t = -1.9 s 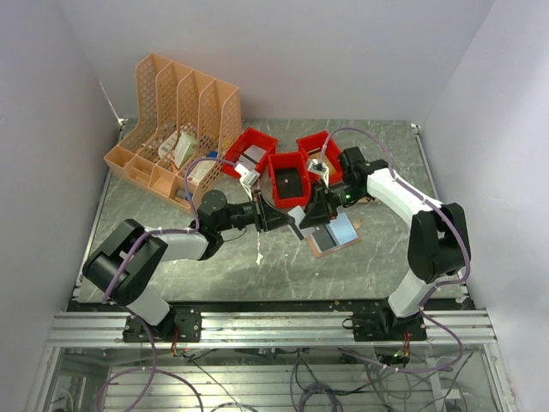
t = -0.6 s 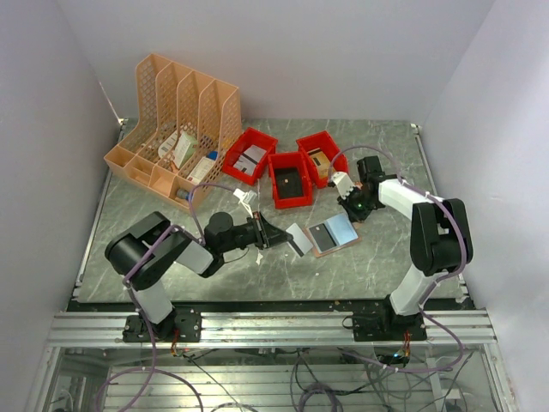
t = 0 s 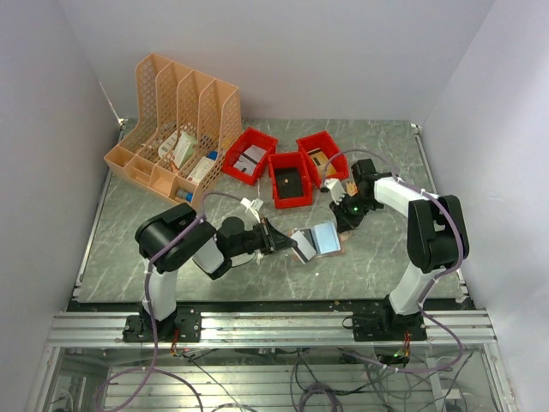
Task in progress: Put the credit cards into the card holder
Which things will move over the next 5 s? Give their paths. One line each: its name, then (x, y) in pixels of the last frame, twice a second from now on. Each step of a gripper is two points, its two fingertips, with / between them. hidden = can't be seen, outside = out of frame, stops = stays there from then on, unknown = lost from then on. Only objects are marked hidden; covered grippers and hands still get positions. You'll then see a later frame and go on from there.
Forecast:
grey credit card with black stripe: (304, 246) (297, 239) (294, 238) (293, 239) (293, 240) (294, 242) (296, 244) (297, 246) (296, 250) stops
brown card holder with blue sleeves: (318, 241) (306, 245) (305, 245) (305, 245) (305, 246) (305, 246) (305, 246) (304, 248) (301, 252) stops
robot's left gripper: (297, 244)/(297, 244) (292, 236)/(292, 236) (288, 233)/(288, 233) (288, 235)/(288, 235) (286, 238)/(286, 238) (288, 240)/(288, 240) (290, 241)/(290, 241) (290, 242)/(290, 242) (290, 245)/(290, 245) (288, 248)/(288, 248) (289, 251)/(289, 251)
robot's right gripper: (338, 231)/(339, 230) (327, 233)/(328, 232) (320, 229)/(330, 216) (313, 239)/(325, 223) (316, 236)/(323, 227) (318, 234)/(322, 228) (318, 234)/(322, 228) (315, 234)/(319, 229) (311, 235)/(315, 230) (309, 235)/(312, 231) (307, 236)/(310, 231)

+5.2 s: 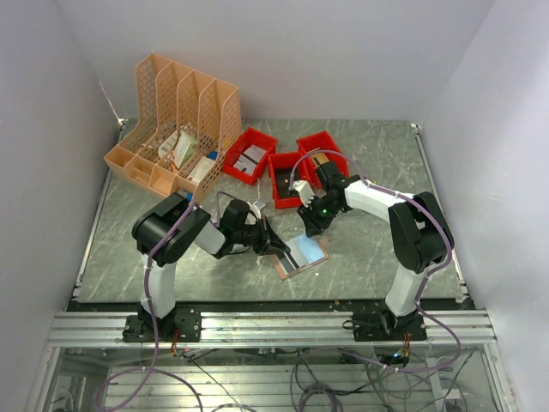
robot's right gripper: (307, 236)/(310, 231) (307, 236)/(310, 231) (307, 236)/(310, 231) (306, 236)/(309, 231) (306, 236)/(309, 231) (306, 236)/(309, 231) (303, 239)/(309, 228) (294, 262)/(293, 258) (287, 267)/(286, 264) (288, 262)/(287, 259) (292, 260)/(291, 257)

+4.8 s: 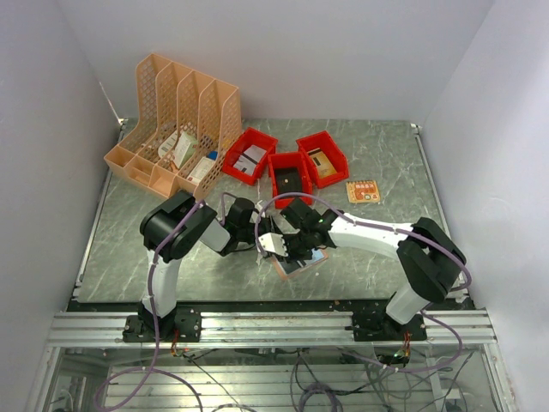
robot's left gripper: (292, 251)/(294, 249) (292, 251)/(296, 247) (289, 247)/(294, 243) (274, 222)/(279, 221) (262, 235)/(273, 233) (298, 260)/(299, 260) (297, 257)/(298, 257) (296, 256)/(296, 256) (297, 255)/(297, 255) stops
robot's right gripper: (290, 260)/(290, 257) (297, 255)/(296, 252) (299, 246)/(298, 243) (303, 244)/(303, 220) (305, 246)/(308, 232) (308, 247)/(311, 242) stops

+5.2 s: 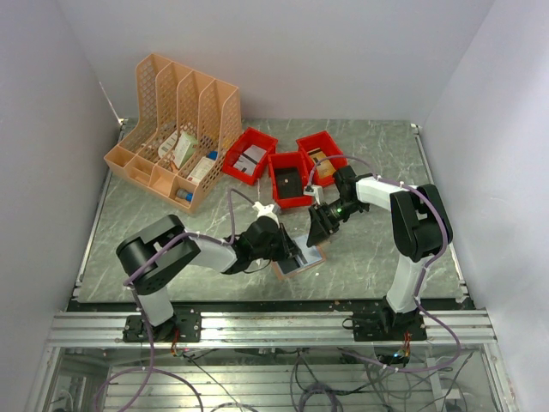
brown card holder with blue sleeves: (298, 256) (298, 256) (297, 256) (297, 255) (301, 251) (305, 248) stops
robot's left gripper: (300, 251)/(300, 251) (297, 255)/(297, 255) (295, 256)/(296, 256) (285, 253)/(288, 252) (274, 257)/(278, 256) (281, 250)/(284, 249) (284, 248)/(287, 247) (286, 247)/(289, 246) (286, 245)/(287, 244) (295, 245)/(295, 245) (282, 243)/(283, 243)
robot's right gripper: (308, 245)/(311, 242) (306, 245)/(310, 242) (305, 246)/(306, 245) (305, 246)/(305, 246) (313, 237)/(314, 237) (307, 239)/(308, 239) (299, 246)/(300, 245) (298, 246)/(299, 245) (294, 254)/(295, 254) (303, 237)/(303, 236) (320, 213)/(320, 211)

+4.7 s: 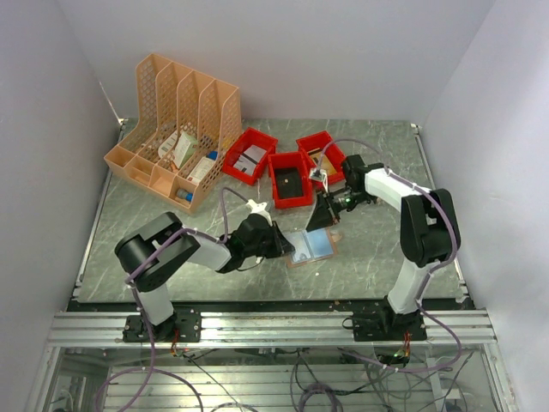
red bin of gold cards: (322, 159) (322, 159) (322, 159) (326, 162) (330, 169) (331, 175) (332, 181) (331, 186) (331, 189) (330, 193) (330, 194)
gold credit card: (321, 162) (321, 162) (322, 163) (325, 168) (328, 175) (329, 181) (330, 187) (330, 191) (329, 195) (328, 199) (328, 200)
robot's left gripper: (293, 248)/(293, 248) (268, 228)/(274, 228) (245, 239)/(254, 239) (244, 241)/(253, 241) (244, 240)/(253, 240) (247, 242)/(256, 241) (253, 241)/(261, 241) (257, 242)/(265, 241) stops
robot's right gripper: (307, 230)/(307, 229) (329, 202)/(329, 187) (329, 162)/(329, 160) (331, 172)/(331, 171) (335, 193)/(334, 192) (329, 185)/(329, 179) (327, 192)/(329, 181) (328, 197)/(329, 190) (325, 201)/(326, 199) (324, 204)/(325, 203) (325, 213)/(325, 212)

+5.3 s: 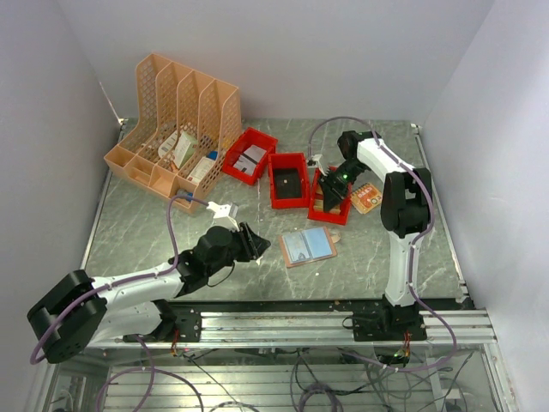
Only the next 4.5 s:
gold credit card: (328, 201) (328, 201) (328, 204) (328, 201) (334, 185) (343, 180) (338, 182) (340, 185) (342, 183) (345, 177)
robot's left gripper: (261, 242)/(269, 242) (261, 242)/(269, 242) (261, 242)/(269, 242) (261, 242)/(269, 241) (261, 242)/(269, 241) (261, 243)/(268, 242) (259, 244)/(266, 243) (259, 243)/(266, 242) (259, 243)/(267, 242) (271, 230)/(278, 229)
robot's right gripper: (324, 212)/(325, 210) (323, 208)/(323, 207) (322, 218)/(322, 217) (324, 203)/(324, 202) (328, 190)/(329, 189) (336, 179)/(337, 180) (333, 180)/(334, 181) (337, 184)/(338, 185) (337, 176)/(338, 177) (340, 173)/(340, 175)

